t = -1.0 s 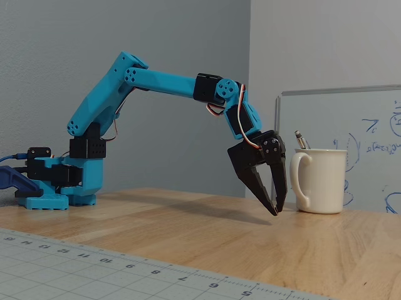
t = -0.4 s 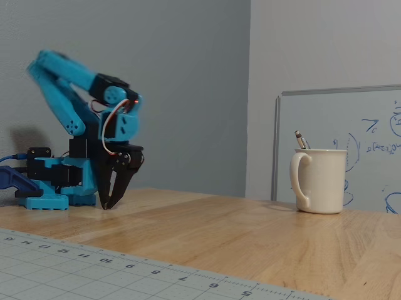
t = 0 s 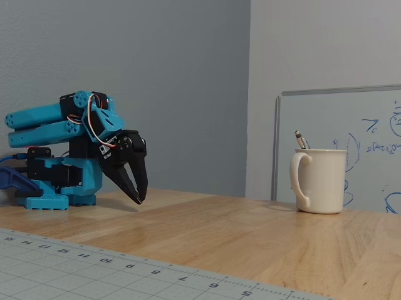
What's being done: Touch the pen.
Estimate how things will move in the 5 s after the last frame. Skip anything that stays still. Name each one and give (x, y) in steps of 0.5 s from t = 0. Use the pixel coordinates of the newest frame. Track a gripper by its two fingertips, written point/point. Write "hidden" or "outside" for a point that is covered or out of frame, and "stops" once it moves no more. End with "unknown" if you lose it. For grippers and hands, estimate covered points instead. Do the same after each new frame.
black robot gripper: (140, 204)/(143, 201) (140, 203)/(144, 200) (138, 205)/(142, 202) (160, 171)/(164, 167) (212, 141)/(215, 137) (258, 133)/(261, 130) (290, 136)/(293, 132) (303, 135)/(307, 132) (306, 135)/(310, 131) stops

